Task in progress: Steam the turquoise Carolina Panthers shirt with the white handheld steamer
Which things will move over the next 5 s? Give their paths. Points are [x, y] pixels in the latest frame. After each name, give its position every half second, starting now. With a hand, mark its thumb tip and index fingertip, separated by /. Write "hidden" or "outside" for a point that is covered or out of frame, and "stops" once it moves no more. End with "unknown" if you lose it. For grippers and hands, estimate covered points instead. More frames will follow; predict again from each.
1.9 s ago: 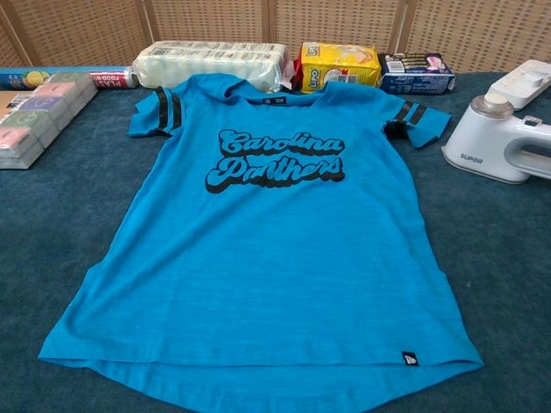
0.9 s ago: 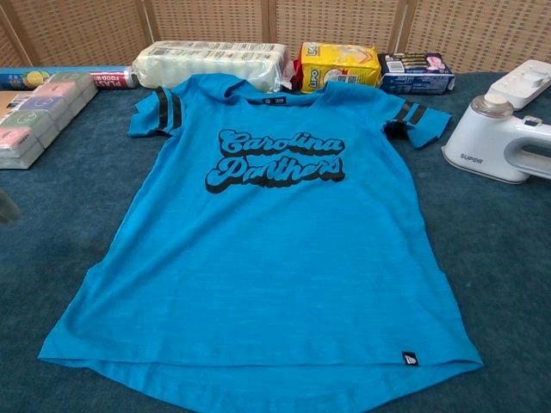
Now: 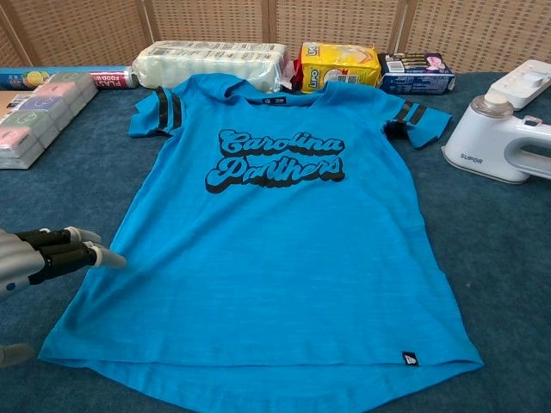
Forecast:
left robot hand: [33, 351]/[125, 263] [46, 348]/[136, 266] [79, 333]/[164, 254] [106, 315]/[173, 248] [99, 329]/[149, 284] [94, 327]/[113, 310] [91, 323]/[97, 311] [94, 301]/[94, 290] stops

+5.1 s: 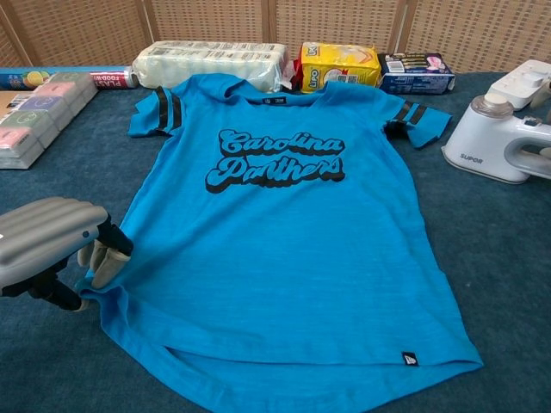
white handheld steamer: [499, 143] [499, 143] [499, 142] [495, 133] [479, 114] [441, 96] [398, 80] [343, 112] [348, 140] [386, 129] [430, 109]
left robot hand: [97, 299]/[95, 286] [103, 299]/[100, 286] [104, 298]/[102, 285] [107, 297]/[104, 284] [108, 298]/[106, 285] [111, 298]/[108, 285] [113, 300]/[110, 286] [114, 304]/[113, 289] stops
right robot hand: [541, 153]/[532, 106] [531, 156]/[526, 117] [524, 152]/[524, 123] [519, 143]/[520, 116] [499, 124]/[502, 96] [457, 107]/[463, 75] [414, 92]/[420, 59] [360, 122]/[361, 90] [365, 145]/[365, 117] [404, 133]/[403, 107] [448, 113]/[449, 86]

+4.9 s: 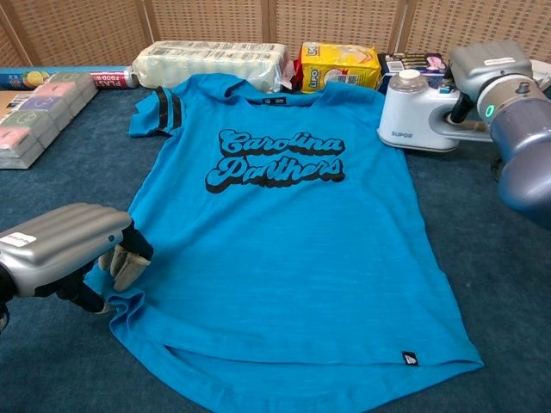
white handheld steamer: [429, 115] [435, 91] [412, 88] [379, 111] [407, 120] [426, 115] [390, 131] [342, 169] [327, 178] [349, 165] [351, 159]
left robot hand: [119, 304]/[117, 289] [114, 303]/[113, 289] [112, 303]/[110, 289] [111, 304]/[109, 290] [111, 304]/[109, 290] [112, 302]/[110, 288] [114, 298]/[111, 285] [110, 298]/[107, 284] [106, 300]/[103, 287] stops
right robot hand: [447, 119]/[447, 93] [451, 96]/[453, 69] [428, 93]/[430, 66] [397, 115]/[395, 88] [426, 121]/[421, 96] [445, 117]/[441, 92] [409, 134]/[406, 107] [365, 170]/[358, 142] [351, 180]/[344, 154] [371, 170]/[365, 144] [373, 165]/[368, 139]

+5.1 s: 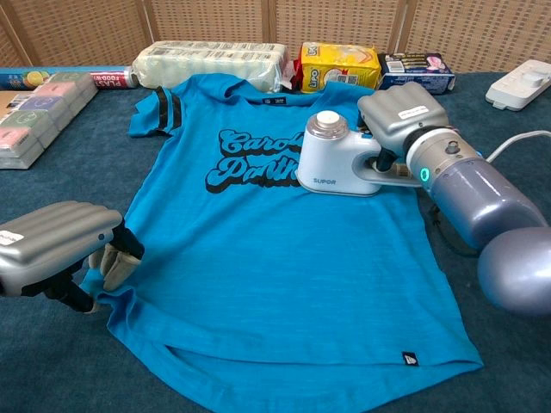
white handheld steamer: [350, 158] [314, 177] [324, 175] [373, 145] [370, 145] [323, 169] [297, 201] [306, 206] [348, 184] [347, 177] [322, 190]
right robot hand: [372, 165]/[368, 139] [340, 182]/[332, 155] [349, 180]/[342, 152] [395, 152]/[392, 126] [393, 152]/[390, 126] [346, 176]/[340, 149] [325, 206]/[315, 177] [338, 213]/[328, 182] [378, 195]/[370, 163] [375, 182]/[366, 152] [352, 192]/[340, 164]

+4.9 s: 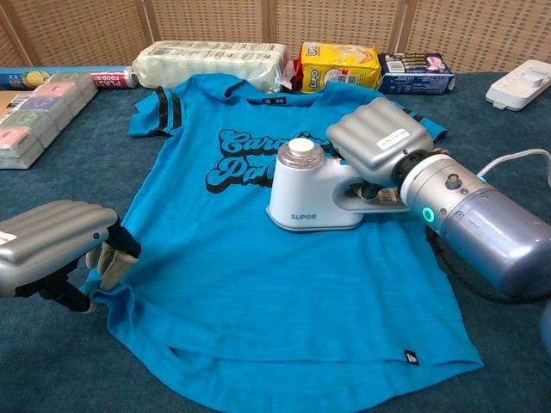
white handheld steamer: [326, 189] [306, 194] [322, 190] [332, 187] [313, 192] [309, 197] [337, 192] [389, 167] [460, 123] [481, 133] [477, 145]
right robot hand: [356, 191]/[344, 163] [335, 195]/[321, 168] [352, 192]/[338, 165] [362, 190]/[348, 162] [344, 193]/[328, 166] [341, 197]/[324, 170] [369, 190]/[352, 164] [420, 168]/[407, 141] [486, 128]/[478, 99] [508, 138]/[499, 109] [503, 151]/[494, 122]

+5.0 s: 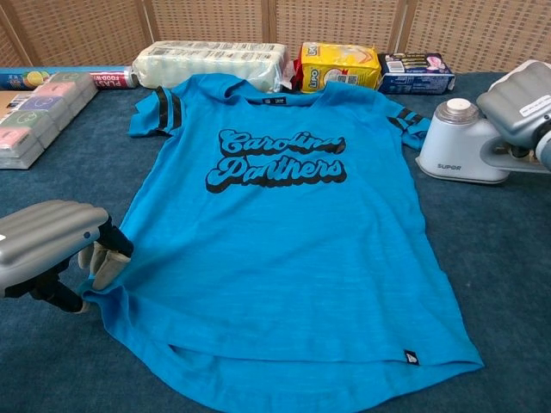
left robot hand: [98, 302]/[96, 288] [97, 301]/[95, 287] [99, 300]/[97, 286] [100, 299]/[97, 286] [102, 299]/[100, 285] [102, 298]/[99, 284] [103, 298]/[100, 284] [100, 299]/[99, 284] [80, 308]/[104, 277] [23, 282]/[84, 219] outside
right robot hand: [503, 151]/[494, 122] [504, 153]/[487, 115] [505, 155]/[474, 93] [509, 156]/[484, 89] [519, 159]/[499, 87] [521, 162]/[504, 94] [522, 162]/[504, 93] [523, 151]/[505, 79] [549, 120]/[527, 50] outside outside

